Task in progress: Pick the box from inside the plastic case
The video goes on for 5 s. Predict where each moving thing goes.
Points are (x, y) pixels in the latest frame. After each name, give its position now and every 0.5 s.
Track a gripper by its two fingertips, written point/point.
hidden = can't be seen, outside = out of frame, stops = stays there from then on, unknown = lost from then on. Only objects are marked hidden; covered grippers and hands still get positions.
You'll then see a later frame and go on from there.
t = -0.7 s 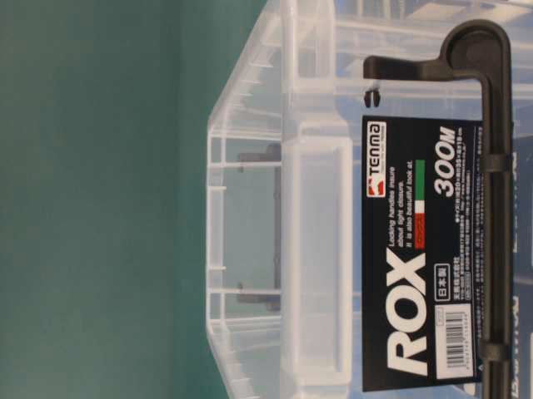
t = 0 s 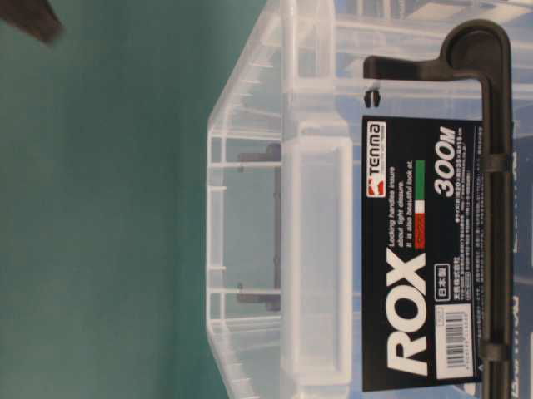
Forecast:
small box with white label: hidden hidden hidden hidden hidden hidden hidden hidden hidden (308, 214) (75, 140)
dark box with barcode: (510, 199) (510, 199) (510, 199) (510, 199) (510, 199) (510, 199) (503, 197) (497, 195) stops
black robot gripper: (55, 40)/(62, 30) (183, 105)/(180, 79) (310, 170)/(298, 129) (390, 215)/(372, 157) (402, 231)/(385, 153) (414, 247)/(398, 150) (435, 233)/(416, 164) (447, 228)/(428, 189) (430, 240)/(414, 216) (302, 239)/(288, 219) (72, 145)/(66, 136)

